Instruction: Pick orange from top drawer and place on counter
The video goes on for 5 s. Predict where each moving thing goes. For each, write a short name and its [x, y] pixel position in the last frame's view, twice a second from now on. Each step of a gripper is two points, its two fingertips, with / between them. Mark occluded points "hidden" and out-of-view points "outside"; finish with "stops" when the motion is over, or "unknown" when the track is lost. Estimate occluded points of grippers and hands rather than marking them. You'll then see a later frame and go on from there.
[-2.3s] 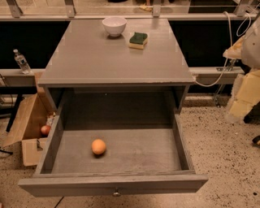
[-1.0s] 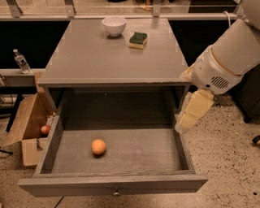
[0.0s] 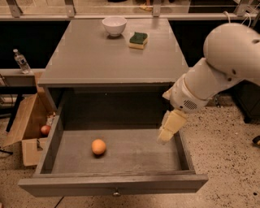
orange: [99, 147] [99, 147] [99, 147] [99, 147] [99, 147] [99, 147] [99, 147] [99, 147] [99, 147] [102, 143] [111, 130]
robot gripper: [162, 142]/[163, 96] [143, 146]/[149, 103] [125, 146]/[136, 106] [119, 150]/[128, 110] [113, 154]/[120, 115] [107, 159]/[114, 118] [103, 161]/[108, 122] [100, 164]/[103, 124] [96, 160]/[99, 131] [97, 152]/[99, 134] [106, 139]/[108, 122]

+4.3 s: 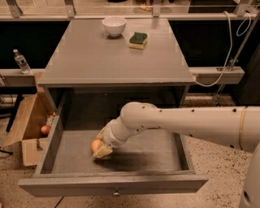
orange: [99, 147] [108, 134] [117, 122] [125, 110] [130, 102] [131, 84] [132, 65] [132, 65] [134, 60] [137, 55] [139, 54]
robot gripper: [94, 156]/[96, 139] [103, 144]/[105, 126] [113, 131]/[115, 114] [120, 120]/[122, 103] [126, 110]/[127, 94] [126, 94]/[128, 76] [126, 75]/[130, 57] [126, 75]/[130, 58] [128, 68]/[133, 53] [130, 61]/[137, 49] [132, 59]/[139, 48]

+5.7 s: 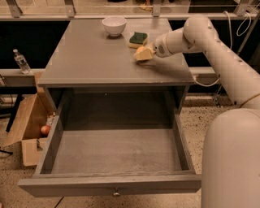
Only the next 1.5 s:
robot gripper: [135, 56]/[142, 48] [133, 57]/[148, 45] [135, 57]/[158, 41] [138, 57]/[165, 38]

